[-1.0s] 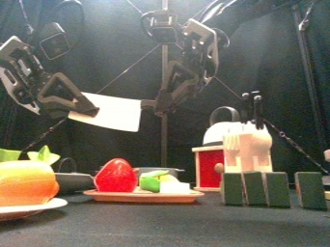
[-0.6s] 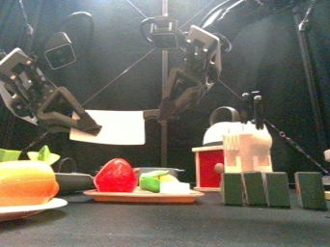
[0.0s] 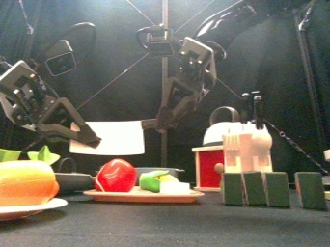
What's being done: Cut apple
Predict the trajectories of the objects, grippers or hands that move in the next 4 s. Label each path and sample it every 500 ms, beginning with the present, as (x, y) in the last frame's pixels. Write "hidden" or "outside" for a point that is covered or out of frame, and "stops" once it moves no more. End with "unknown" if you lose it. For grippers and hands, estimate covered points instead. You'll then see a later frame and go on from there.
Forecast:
toy cleaver with white blade: (114, 137) (119, 136) (123, 136) (124, 147) (120, 146) (121, 146) (123, 148) (125, 158) (123, 162)
red toy apple: (116, 176) (119, 176) (121, 176) (122, 178) (123, 178) (125, 178) stops
robot's left gripper: (75, 133) (79, 135) (75, 134) (73, 149) (76, 145) (81, 144) (89, 149) (87, 161) (85, 164)
robot's right gripper: (170, 112) (171, 117) (187, 109) (184, 113) (174, 113) (173, 114) (176, 119) (182, 132) (182, 141)

